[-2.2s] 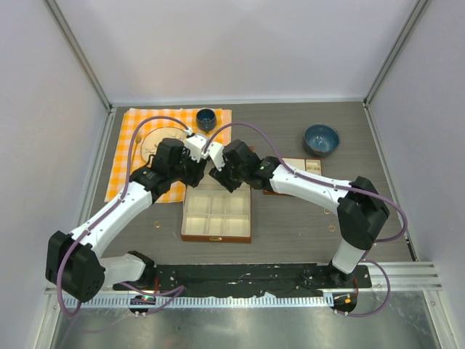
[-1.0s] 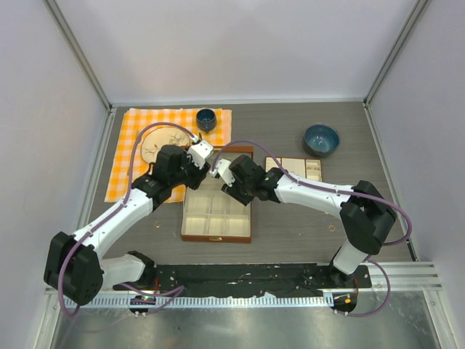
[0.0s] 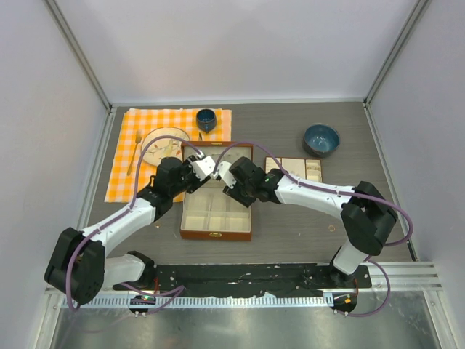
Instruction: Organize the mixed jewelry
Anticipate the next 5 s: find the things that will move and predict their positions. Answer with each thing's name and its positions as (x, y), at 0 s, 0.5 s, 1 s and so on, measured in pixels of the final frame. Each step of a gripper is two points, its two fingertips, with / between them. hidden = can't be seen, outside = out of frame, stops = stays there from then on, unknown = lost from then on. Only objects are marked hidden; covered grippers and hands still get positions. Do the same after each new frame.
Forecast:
brown wooden jewelry box: (217, 191) (217, 191) (218, 192) (219, 193) (219, 193) (220, 193) (221, 194) (223, 195) (224, 197) (225, 195) (226, 192)
thin silver necklace: (214, 195) (214, 196) (214, 197) (215, 198) (215, 199) (216, 200) (216, 200) (217, 201) (218, 201) (222, 191) (226, 177)
robot's left gripper: (196, 167)/(203, 177) (196, 169)/(203, 178) (197, 171)/(202, 178) (200, 175)/(200, 175) (198, 174)/(201, 179) (198, 173)/(203, 180) (201, 174)/(203, 177) (199, 183)/(199, 183) (195, 186)/(198, 192) (199, 180)/(205, 190) (209, 187)/(212, 198)
robot's right gripper: (241, 198)/(246, 190) (244, 201)/(248, 192) (244, 202)/(248, 193) (246, 203)/(250, 194) (246, 204)/(249, 195) (246, 205)/(249, 196) (247, 206)/(251, 197) (250, 209)/(253, 200) (250, 210)/(253, 201) (250, 206)/(253, 197) (251, 191)/(257, 183)

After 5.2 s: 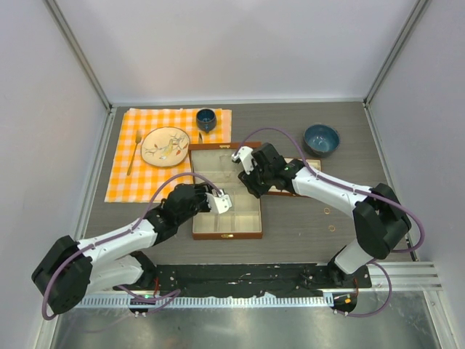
robot's left gripper: (207, 183)/(211, 193) (206, 176)/(210, 186) (205, 172)/(209, 182) (206, 172)/(210, 181) (206, 170)/(210, 179) (206, 167)/(210, 177) (207, 170)/(211, 179) (208, 173)/(210, 179) (209, 177)/(209, 177) stops

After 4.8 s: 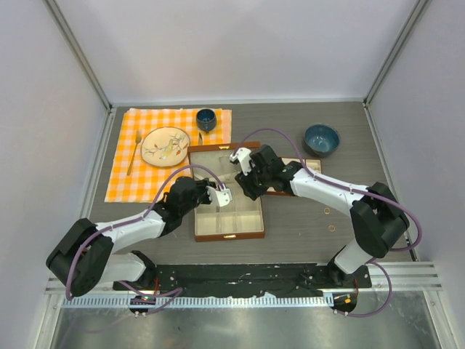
robot's left gripper: (209, 181)/(209, 181) (210, 181)/(210, 181) (210, 182)/(210, 182) (210, 182)/(210, 182) (210, 182)/(210, 182) (211, 183)/(211, 183) (211, 183)/(211, 183) (213, 184)/(213, 184) (213, 185)/(213, 185) (214, 186)/(214, 187) (220, 193)/(220, 193)
robot's right gripper: (246, 193)/(253, 185) (239, 184)/(246, 176) (235, 186)/(242, 178) (236, 184)/(242, 178) (238, 178)/(238, 178) (236, 174)/(237, 174) (233, 168)/(234, 168) (234, 168)/(234, 167) (234, 168)/(234, 167) (234, 172)/(235, 172) (234, 172)/(235, 172)

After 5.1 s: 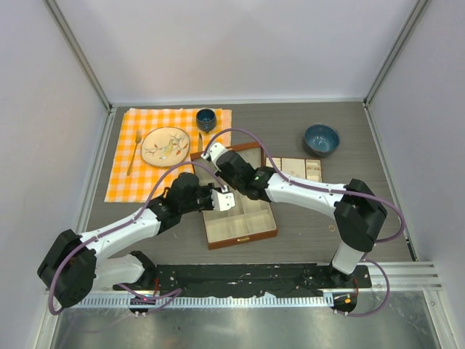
robot's left gripper: (219, 192)/(219, 192) (216, 180)/(217, 185) (214, 179)/(216, 186) (215, 180)/(216, 187) (216, 181)/(216, 184) (216, 184)/(216, 184) (216, 181)/(217, 189) (217, 181)/(219, 190) (217, 181)/(219, 190) (218, 184)/(218, 184) (218, 187)/(218, 187)
robot's right gripper: (234, 172)/(234, 172) (234, 172)/(234, 172) (234, 172)/(235, 172) (235, 174)/(235, 174) (236, 175)/(236, 175) (236, 178)/(237, 178) (236, 180)/(236, 179) stops

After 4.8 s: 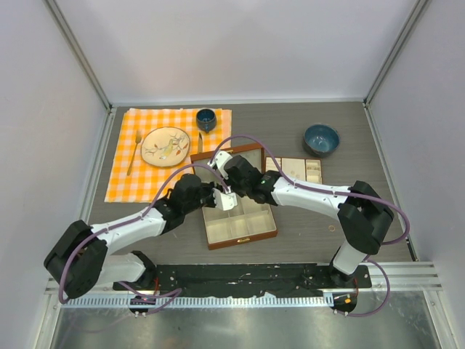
robot's left gripper: (218, 186)/(218, 186) (218, 187)/(218, 188) (218, 188)/(218, 188) (220, 189)/(220, 190) (219, 191)/(219, 191) (214, 182)/(216, 189) (213, 176)/(216, 185) (214, 173)/(217, 184) (213, 174)/(216, 184) (213, 174)/(215, 183) (215, 179)/(215, 180)

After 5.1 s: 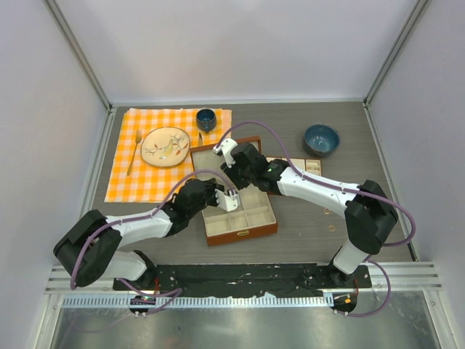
robot's left gripper: (215, 180)/(215, 180) (216, 184)/(216, 184) (216, 186)/(216, 186) (217, 187)/(217, 188) (217, 187)/(217, 187) (215, 184)/(215, 184) (213, 184)/(213, 185) (223, 178)/(223, 179) (214, 174)/(214, 174) (212, 172)/(212, 173) (216, 164)/(216, 164)
robot's right gripper: (233, 180)/(238, 174) (233, 180)/(238, 174) (230, 183)/(236, 176) (228, 186)/(234, 180) (227, 187)/(233, 181) (227, 187)/(232, 181) (229, 186)/(237, 177) (246, 190)/(253, 179) (270, 193)/(277, 181) (285, 198)/(293, 187) (295, 195)/(303, 185)

